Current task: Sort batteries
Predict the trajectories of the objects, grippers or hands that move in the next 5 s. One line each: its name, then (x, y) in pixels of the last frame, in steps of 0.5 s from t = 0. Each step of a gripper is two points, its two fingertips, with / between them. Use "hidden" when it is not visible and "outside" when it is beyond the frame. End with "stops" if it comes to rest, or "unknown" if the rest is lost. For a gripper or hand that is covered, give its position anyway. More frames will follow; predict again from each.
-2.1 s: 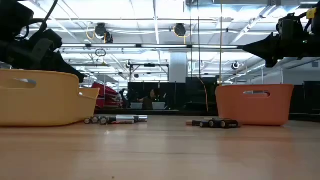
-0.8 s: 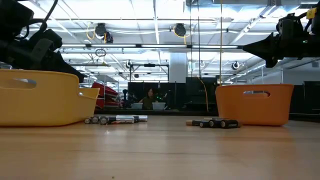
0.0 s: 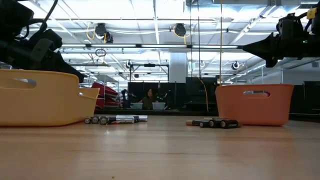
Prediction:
robot's left gripper: (83, 81)/(84, 78) (84, 76)/(87, 73) (90, 62)/(93, 57) (94, 58)/(94, 55) (116, 38)/(117, 38) (111, 48)/(109, 46) (76, 69)/(72, 67) (44, 103)/(40, 107) (51, 104)/(51, 110) (73, 79)/(76, 83) (128, 78)/(130, 76)
robot's right gripper: (243, 47)/(243, 47) (243, 48)/(243, 48) (243, 49)/(243, 49) (243, 52)/(243, 52) (243, 48)/(243, 48) (238, 35)/(237, 38) (210, 33)/(210, 33) (192, 43)/(190, 44) (187, 54)/(185, 54) (190, 54)/(189, 55) (194, 64)/(192, 64)

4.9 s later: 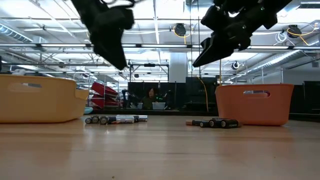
yellow plastic basket: (40, 99) (40, 99) (40, 99) (40, 99) (40, 99) (40, 99) (40, 99) (40, 99) (40, 99) (40, 99) (47, 100)
robot's left gripper: (124, 71)/(127, 69) (133, 99)/(135, 97) (146, 110)/(145, 111) (144, 118)/(144, 119) (141, 126)/(141, 127) (152, 78)/(152, 77) (69, 80)/(69, 80) (59, 79)/(60, 82) (49, 89)/(49, 91) (80, 103)/(79, 105) (88, 114)/(85, 117)
robot's right gripper: (194, 65)/(193, 65) (185, 49)/(184, 50) (182, 63)/(181, 63) (183, 64)/(182, 64) (183, 64)/(182, 64) (184, 62)/(183, 62) (184, 57)/(183, 57) stops

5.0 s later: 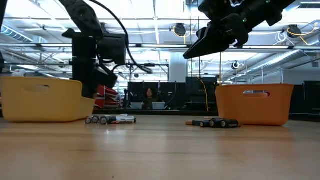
yellow plastic basket: (47, 100) (58, 100) (62, 100) (64, 100) (62, 100) stops
robot's left gripper: (88, 114)/(85, 117) (101, 103)/(96, 107) (117, 78)/(114, 82) (111, 80)/(108, 79) (74, 91)/(69, 92) (110, 93)/(110, 94) (127, 100)/(126, 103) (129, 108)/(122, 112) (131, 110)/(123, 114) (127, 112)/(123, 116) (122, 114)/(127, 116)
robot's right gripper: (185, 56)/(183, 56) (185, 57)/(184, 57) (185, 57)/(184, 57) (187, 61)/(186, 61) (185, 58)/(184, 58) (184, 56)/(183, 56) (197, 56)/(196, 56) (197, 58)/(196, 58) (197, 57)/(196, 58) (197, 57)/(196, 57) (196, 54)/(194, 55)

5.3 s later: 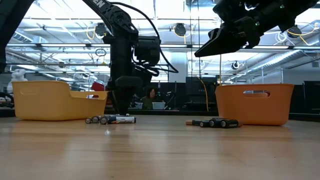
silver and black battery: (121, 116) (124, 116) (129, 91) hidden hidden hidden hidden hidden hidden hidden hidden
silver and black battery: (110, 118) (110, 118) (110, 118) (110, 118) (110, 118) (110, 118) (113, 118) (115, 118) (116, 113) (84, 87) hidden
silver and black battery: (97, 120) (97, 120) (97, 120) (97, 120) (97, 120) (97, 120) (93, 120) (90, 120) (89, 120) (93, 120) (96, 120)
thin silver and black battery: (90, 120) (90, 120) (90, 120) (90, 120) (90, 120) (90, 120) (85, 120) (81, 120) (80, 120) (85, 120) (89, 120)
robot's left gripper: (120, 116)/(123, 118) (119, 125)/(119, 126) (126, 91)/(127, 92) (83, 76)/(83, 78) (107, 83)/(107, 85) (123, 101)/(121, 102) (118, 114)/(114, 117) (117, 121)/(113, 124) (119, 118)/(118, 119) (78, 78)/(77, 78) (98, 67)/(97, 67)

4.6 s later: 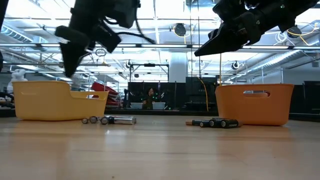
silver and black battery: (122, 120) (122, 120) (122, 120) (119, 120) (116, 120) (113, 120) (94, 82) (76, 89) hidden hidden hidden
silver and black battery: (105, 120) (105, 120) (105, 120) (103, 120) (102, 120) (86, 120) (83, 120) (85, 120) (87, 120) (91, 121) (92, 121)
silver and black battery: (94, 120) (96, 120) (96, 120) (95, 120) (94, 120) (82, 119) (71, 119) stops
thin silver and black battery: (86, 120) (90, 120) (90, 120) (88, 120) (85, 120) (71, 120) (59, 120) stops
robot's left gripper: (70, 76)/(68, 77) (111, 70)/(111, 69) (127, 103)/(120, 109) (131, 117)/(122, 125) (125, 123)/(113, 128) (117, 124)/(114, 125) (114, 84)/(112, 85) (77, 79)/(73, 81) (98, 68)/(95, 68) (99, 90)/(103, 91) (95, 112)/(100, 120)

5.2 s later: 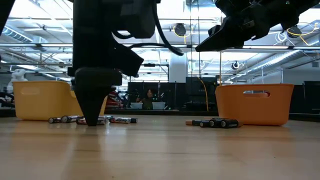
silver and black battery: (90, 121) (89, 121) (93, 64) (77, 57) hidden hidden hidden hidden hidden hidden hidden
robot's left gripper: (88, 119)/(91, 129) (86, 124)/(86, 125) (93, 67)/(93, 67) (80, 60)/(80, 60) (67, 63)/(67, 69) (115, 52)/(119, 57) (116, 48)/(121, 54) (105, 33)/(111, 38) (128, 25)/(129, 25) (134, 22)/(130, 17) (115, 7)/(111, 0)
robot's right gripper: (197, 48)/(195, 49) (197, 47)/(195, 48) (198, 48)/(195, 49) (198, 48)/(195, 49) (198, 47)/(196, 49) (201, 54)/(198, 54) (185, 89)/(180, 88) (186, 107)/(183, 107) (183, 77)/(180, 78) (182, 63)/(180, 65) (183, 95)/(181, 95)

